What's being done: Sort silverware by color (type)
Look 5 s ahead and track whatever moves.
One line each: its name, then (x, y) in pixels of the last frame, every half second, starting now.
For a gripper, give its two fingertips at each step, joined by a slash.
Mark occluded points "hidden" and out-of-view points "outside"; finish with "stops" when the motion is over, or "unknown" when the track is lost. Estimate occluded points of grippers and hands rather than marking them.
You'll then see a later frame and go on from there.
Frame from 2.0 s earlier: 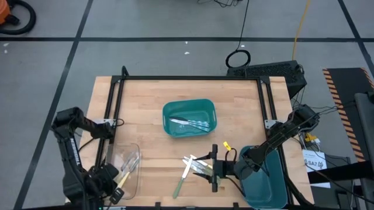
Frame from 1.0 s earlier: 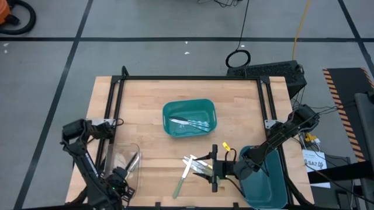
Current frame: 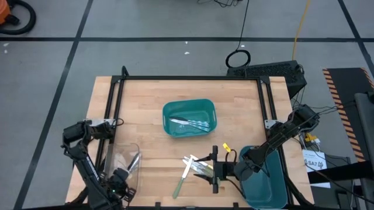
yellow-handled knife: (208, 166) (208, 166) (208, 166) (208, 166) (208, 166) (208, 166) (208, 166) (208, 166) (207, 162) (203, 168) (196, 181)
robot's left gripper: (119, 182)/(122, 183) (115, 183)/(118, 184) (111, 179)/(115, 181) (116, 177)/(121, 180) (132, 173)/(135, 178) (154, 163)/(156, 168) (170, 173)/(172, 179) (172, 175)/(174, 181) (172, 180)/(174, 186) (171, 187)/(172, 193) (174, 192)/(175, 198)
robot's right gripper: (193, 174)/(194, 161) (194, 175)/(194, 162) (194, 175)/(194, 162) (194, 175)/(194, 163) (201, 175)/(203, 163) (218, 183)/(220, 172) (224, 178)/(225, 168) (223, 177)/(223, 170) (222, 173)/(222, 170) (222, 171)/(223, 168) (208, 180)/(209, 177)

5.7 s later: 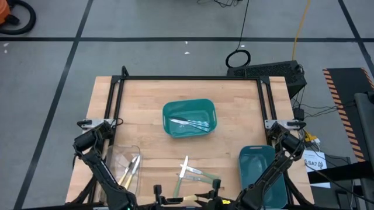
yellow-handled knife: (186, 199) hidden hidden (183, 209) (183, 207) (185, 207) (181, 207) (175, 208) hidden hidden hidden
robot's left gripper: (181, 203)/outside (186, 207)/outside (191, 209)/outside (191, 202)/(192, 209) (193, 195)/(195, 202) (193, 192)/(195, 200) (193, 192)/(195, 198) (190, 194)/(190, 197) (180, 178)/(181, 181) (149, 170)/(150, 173) (123, 179)/(124, 181)
robot's right gripper: (194, 199)/(194, 195) outside/(188, 207) outside/(187, 209) (187, 205)/(188, 202) (187, 199)/(188, 195) (190, 194)/(191, 190) (191, 192)/(192, 188) (197, 188)/(204, 179) (201, 195)/(207, 185) stops

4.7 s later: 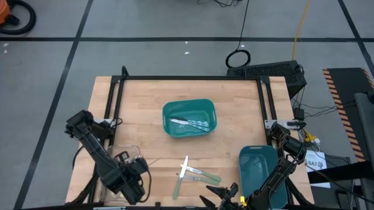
yellow-handled knife: hidden (122, 180) (124, 178) (126, 177) stops
robot's left gripper: (135, 173)/(136, 175) (114, 184)/(116, 186) (109, 188)/(111, 189) (113, 188)/(116, 189) (114, 187)/(117, 188) (117, 185)/(120, 186) (120, 183)/(123, 185) (123, 179)/(129, 184) (150, 171)/(155, 180) (165, 178)/(168, 186) (168, 184)/(171, 193)
robot's right gripper: (201, 195)/(207, 185) (201, 195)/(207, 186) (204, 207)/(209, 197) outside/(214, 205) outside/(216, 209) outside/(215, 208) (202, 208)/(206, 197) (198, 202)/(202, 192) (197, 202)/(202, 191) (188, 201)/(190, 189) (208, 186)/(209, 177)

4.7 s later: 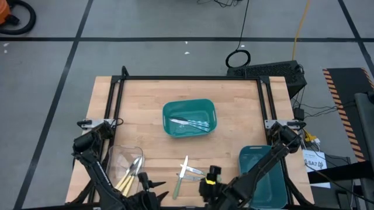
green-handled knife: (200, 172) (200, 172) (200, 172) (200, 172) (200, 172) hidden hidden (207, 173) (208, 174) hidden hidden
robot's right gripper: (198, 192)/(199, 181) (207, 184)/(208, 174) (201, 174)/(202, 168) (201, 174)/(202, 168) (201, 176)/(202, 170) (203, 171)/(204, 170) (205, 168)/(205, 167) (209, 170)/(209, 169) (211, 173)/(212, 172) (215, 170)/(215, 169) (218, 170)/(218, 170)

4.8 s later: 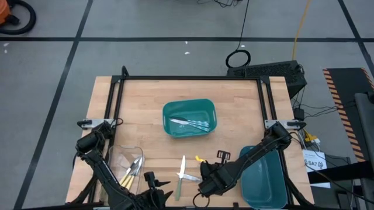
green-handled knife: hidden hidden (217, 179) (216, 177) (213, 172) (210, 167) (209, 167) (212, 171) stops
robot's left gripper: (171, 182)/(174, 191) (171, 182)/(174, 191) (172, 181)/(174, 190) (174, 177)/(177, 186) (178, 172)/(180, 181) (184, 174)/(185, 183) (193, 175)/(193, 183) (195, 169)/(195, 177) (197, 168)/(197, 175) (198, 171)/(198, 172) (198, 169)/(198, 169)
robot's right gripper: (218, 169)/(218, 169) (218, 180)/(218, 178) (222, 189)/(226, 181) (222, 180)/(222, 179) (217, 169)/(217, 169) (218, 172)/(219, 169) (223, 175)/(225, 169) (224, 173)/(224, 173) (223, 175)/(223, 175) (222, 175)/(222, 175) (220, 177)/(221, 173)

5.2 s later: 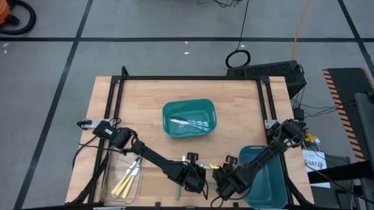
robot's left gripper: (198, 169)/(198, 169) (198, 169)/(198, 169) (198, 169)/(198, 169) (198, 169)/(198, 170) (192, 169)/(191, 173) (196, 166)/(195, 171) (197, 166)/(196, 168) (197, 167)/(197, 167) (197, 168)/(196, 171) (188, 167)/(188, 172) (185, 171)/(185, 176)
robot's right gripper: (220, 177)/(222, 171) (221, 174)/(222, 167) (221, 171)/(222, 163) (222, 170)/(222, 163) (222, 168)/(222, 168) (222, 170)/(221, 169) (221, 170)/(221, 169) (219, 171)/(219, 165) (220, 171)/(220, 170) (227, 178)/(227, 177) (240, 188)/(240, 186)

